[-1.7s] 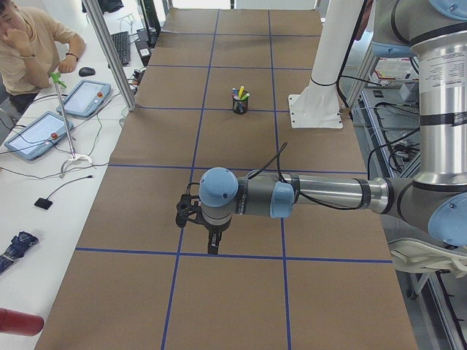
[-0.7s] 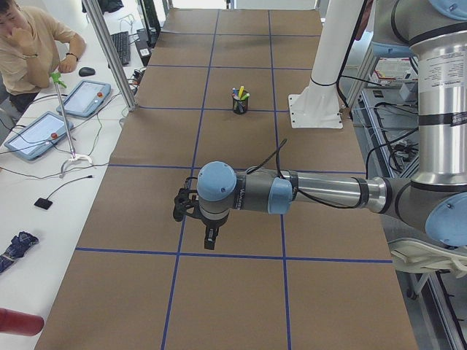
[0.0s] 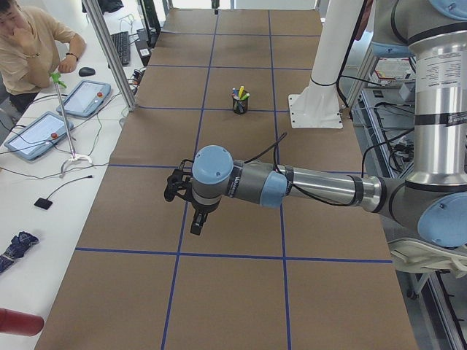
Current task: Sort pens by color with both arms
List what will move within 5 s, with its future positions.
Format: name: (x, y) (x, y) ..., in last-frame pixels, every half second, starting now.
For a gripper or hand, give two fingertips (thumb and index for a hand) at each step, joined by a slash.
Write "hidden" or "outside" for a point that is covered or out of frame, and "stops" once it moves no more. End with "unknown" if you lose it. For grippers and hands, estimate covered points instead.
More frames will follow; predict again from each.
hand on the left: (13, 33)/(9, 36) (14, 32)/(10, 36) (15, 32)/(12, 36) (20, 32)/(17, 38) (28, 39)/(29, 49) (31, 42)/(35, 53) (31, 42)/(36, 53) (32, 42)/(36, 53) (31, 43)/(34, 53) (28, 52)/(31, 61) (27, 70)/(28, 79)
robot's right gripper: (216, 15)/(213, 9) (210, 26)/(204, 21) (208, 37)/(202, 33) (205, 52)/(200, 48) (206, 71)/(201, 65) (216, 86)/(209, 78) (223, 88)/(215, 82) (228, 90)/(221, 85) (231, 91)/(225, 88) (233, 90)/(228, 87) (236, 91)/(231, 88)

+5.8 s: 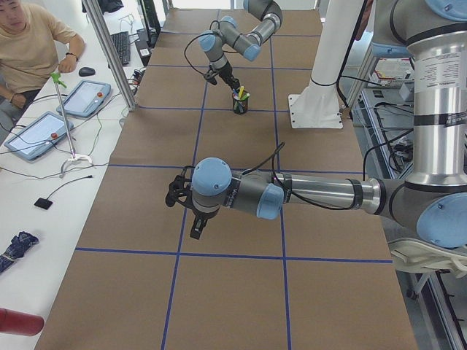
blue marker pen: (239, 100) (239, 97) (239, 95) (234, 88) (225, 77) (216, 66) (201, 63) (186, 65) (180, 64) (179, 66) (185, 72)
hand on the left: (24, 98)/(23, 108) (24, 99)/(24, 108) (25, 99)/(24, 108) (25, 99)/(24, 107) (25, 97)/(25, 106) (25, 96)/(26, 104) (25, 95)/(25, 103) (22, 94)/(22, 102) (17, 93)/(18, 100) (24, 86)/(26, 93) (43, 72)/(46, 79)
robot's right gripper: (239, 93)/(234, 90) (238, 92)/(235, 90) (239, 90)/(237, 89) (243, 78)/(241, 77) (242, 60)/(240, 59) (226, 53)/(225, 51) (207, 55)/(206, 53) (190, 63)/(190, 61) (182, 63)/(183, 61) (188, 66)/(189, 64) (194, 71)/(195, 69)

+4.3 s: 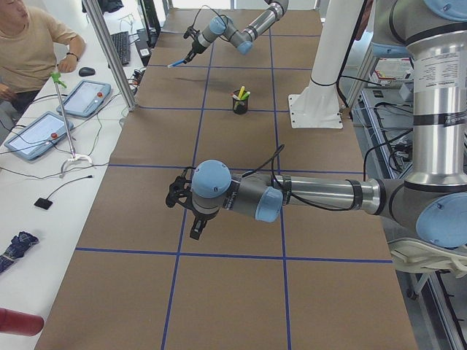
blue marker pen: (177, 63) (182, 69) (188, 75) (189, 76) (189, 76) (189, 76) (189, 76) (189, 76) hidden hidden hidden
hand on the left: (15, 93)/(16, 99) (34, 78)/(37, 85) (54, 64)/(57, 71) (58, 61)/(62, 68) stops
robot's left gripper: (197, 232)/(208, 207) (198, 232)/(208, 207) (198, 232)/(209, 208) (198, 232)/(209, 208) (198, 233)/(209, 208) (196, 234)/(207, 210) (191, 228)/(202, 204) (178, 192)/(184, 169) (179, 148)/(183, 130) (187, 117)/(192, 104) (190, 105)/(195, 92)
robot's right gripper: (184, 63)/(185, 61) (192, 69)/(193, 67) (194, 72)/(196, 68) (195, 75)/(199, 67) (201, 70)/(205, 62) (213, 68)/(216, 60) (219, 68)/(221, 59) (217, 62)/(217, 53) (212, 58)/(212, 48) stops

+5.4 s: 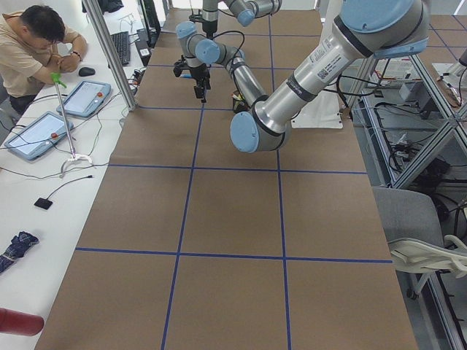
robot's left gripper: (205, 103)/(209, 90) (219, 101)/(223, 90) (226, 97)/(228, 87) (229, 98)/(230, 89) (229, 98)/(230, 90) (230, 98)/(231, 91) (230, 97)/(231, 90) (230, 98)/(231, 91) stops

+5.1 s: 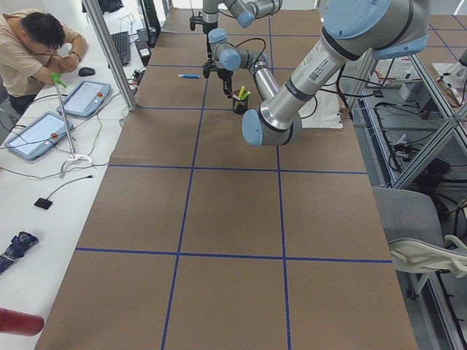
white marker with red cap: (239, 102) (240, 102) (242, 101) (242, 90) (240, 81) (226, 75) (210, 73) (193, 70) (177, 68) (178, 73) (180, 77)
robot's left gripper: (230, 98)/(231, 94) (231, 99)/(232, 94) (234, 95)/(235, 93) (236, 85)/(236, 83) (232, 75)/(232, 73) (221, 68)/(221, 66) (207, 62)/(208, 59) (189, 64)/(189, 61) (178, 63)/(178, 60) (179, 69)/(179, 66) (183, 73)/(183, 71)
robot's right gripper: (210, 58)/(210, 49) (210, 58)/(210, 49) (210, 58)/(210, 49) (210, 58)/(210, 49) (210, 58)/(210, 49) (208, 55)/(208, 46) (203, 50)/(203, 42) (200, 43)/(200, 35) (199, 38)/(199, 29) stops

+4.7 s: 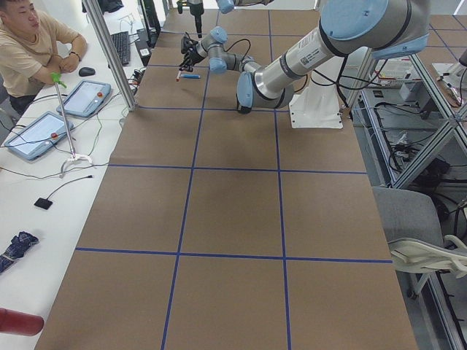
white marker with red cap: (179, 75) (180, 78) (181, 81) (186, 86) (190, 91) stops
robot's left gripper: (180, 70)/(181, 68) (184, 75)/(184, 72) (183, 75)/(183, 73) (185, 78)/(185, 69) (188, 73)/(189, 60) (189, 61)/(191, 48) (186, 60)/(189, 48) (184, 71)/(189, 59) (181, 89)/(190, 78) (182, 113)/(194, 101) (183, 118)/(195, 106)
robot's right gripper: (200, 38)/(200, 29) (200, 38)/(200, 30) (201, 39)/(200, 30) (201, 39)/(200, 30) (201, 40)/(200, 31) (200, 39)/(200, 31) (201, 39)/(200, 31) (200, 40)/(202, 33) (205, 50)/(208, 43) (216, 66)/(220, 58) (232, 82)/(234, 72)

